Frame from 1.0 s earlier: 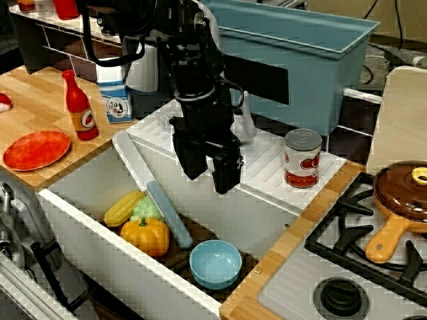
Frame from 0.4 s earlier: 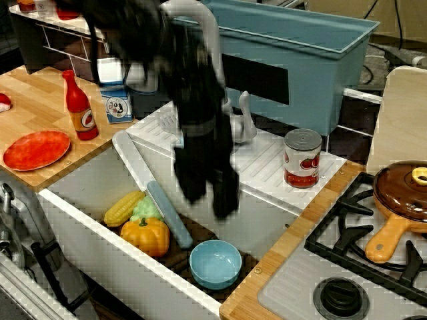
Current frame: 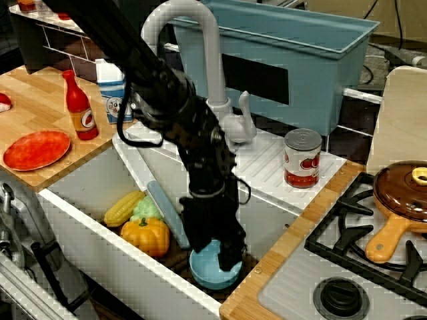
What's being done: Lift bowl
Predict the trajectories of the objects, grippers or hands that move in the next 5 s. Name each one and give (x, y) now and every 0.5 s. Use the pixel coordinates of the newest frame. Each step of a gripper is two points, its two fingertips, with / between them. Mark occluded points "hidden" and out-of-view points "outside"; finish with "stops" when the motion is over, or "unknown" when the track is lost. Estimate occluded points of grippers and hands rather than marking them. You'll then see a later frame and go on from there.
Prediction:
light blue bowl: (216, 265) (216, 265) (216, 265) (218, 261) (218, 260) (215, 264) (204, 269) (199, 267) (188, 261) (180, 252) (175, 244)
black robot gripper: (197, 250)/(227, 269) (205, 268)/(238, 275) (218, 286)/(247, 279) (224, 281)/(249, 274) (220, 274)/(248, 273) (217, 280)/(238, 282) (211, 286)/(228, 290) (208, 278)/(223, 285) (199, 269)/(211, 277) (191, 257)/(203, 265) (187, 247)/(199, 256)

